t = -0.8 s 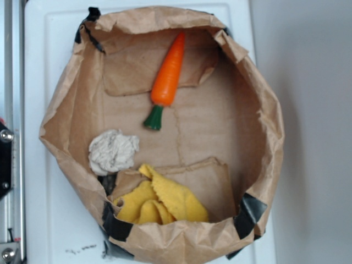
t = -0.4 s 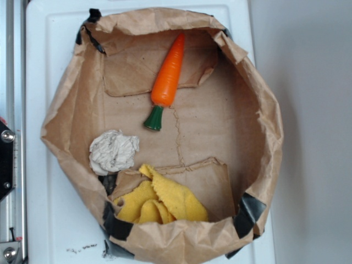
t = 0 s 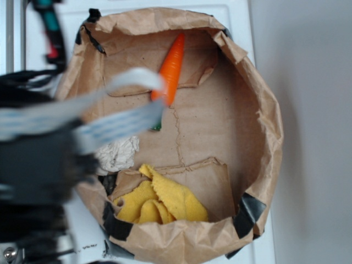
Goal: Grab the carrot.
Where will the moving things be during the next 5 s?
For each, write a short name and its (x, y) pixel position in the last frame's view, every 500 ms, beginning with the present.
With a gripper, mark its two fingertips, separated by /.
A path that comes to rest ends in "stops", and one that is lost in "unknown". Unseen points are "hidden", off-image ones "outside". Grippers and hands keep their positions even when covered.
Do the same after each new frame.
orange toy carrot: (166, 82) hidden hidden (166, 82) (166, 82) (166, 82) (166, 82) (164, 83) (163, 82) (159, 82) (151, 84)
black robot gripper: outside (184, 166)/(114, 97) (187, 166)/(117, 97) (190, 164)/(122, 97) (190, 151)/(133, 92) (192, 133)/(138, 83) (168, 102)/(120, 62) (175, 99)/(133, 69) (179, 94)/(148, 73) (176, 95)/(146, 73) (169, 103)/(134, 71)

